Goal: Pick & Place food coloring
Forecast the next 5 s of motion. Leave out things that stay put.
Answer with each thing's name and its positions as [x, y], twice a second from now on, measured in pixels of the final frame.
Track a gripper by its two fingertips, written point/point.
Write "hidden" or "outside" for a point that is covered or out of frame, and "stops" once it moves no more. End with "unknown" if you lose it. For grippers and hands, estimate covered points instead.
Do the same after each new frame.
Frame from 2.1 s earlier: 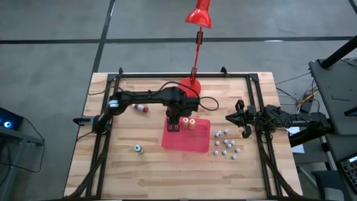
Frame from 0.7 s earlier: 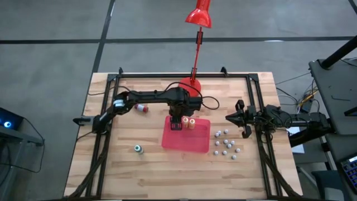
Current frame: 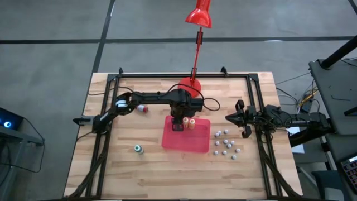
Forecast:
robot's left gripper: [176, 118]/[176, 121] [178, 119]/[178, 122] [178, 119]/[178, 122] [178, 118]/[178, 123] [172, 118]/[173, 123] [171, 114]/[172, 119] [164, 113]/[165, 118] [146, 122]/[147, 127] [140, 141]/[140, 147] [135, 144]/[136, 150] [135, 145]/[135, 151]

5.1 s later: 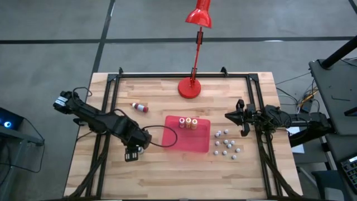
robot's left gripper: [135, 145]/[135, 150] [135, 143]/[136, 149] [136, 142]/[136, 148] [138, 139]/[138, 147] [137, 143]/[136, 151] [138, 144]/[137, 153] [138, 144]/[137, 153] [131, 137]/[131, 146] [133, 134]/[133, 142] [133, 137]/[133, 145] [135, 141]/[135, 149]

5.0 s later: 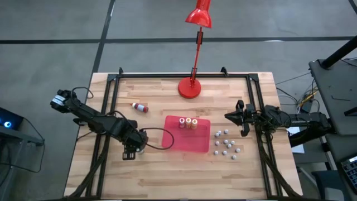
robot's left gripper: [135, 141]/[135, 149] [139, 146]/[138, 155] [139, 145]/[138, 153] [139, 145]/[138, 153] [140, 145]/[140, 153] [141, 145]/[141, 153] [141, 145]/[141, 153] [138, 145]/[138, 153] stops

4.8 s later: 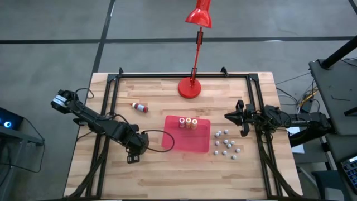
green food coloring bottle: hidden hidden hidden [146, 141] [146, 140] [148, 137] [153, 130] [160, 123] [167, 117] hidden hidden
robot's left gripper: [139, 145]/[139, 153] [139, 147]/[139, 151] [140, 148]/[140, 151] [143, 142]/[143, 146] [145, 136]/[146, 139] [146, 135]/[147, 138] [151, 126]/[151, 129] [159, 118]/[159, 121] [167, 113]/[167, 116] [168, 113]/[169, 116] [171, 116]/[172, 119]

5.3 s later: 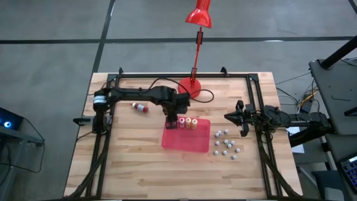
robot's left gripper: [174, 116]/[174, 119] [174, 118]/[174, 121] [174, 117]/[174, 121] [174, 115]/[174, 120] [172, 113]/[173, 118] [166, 111]/[167, 116] [153, 109]/[155, 114] [141, 112]/[145, 115] [140, 111]/[145, 110] [140, 107]/[145, 104] [144, 106]/[148, 103]

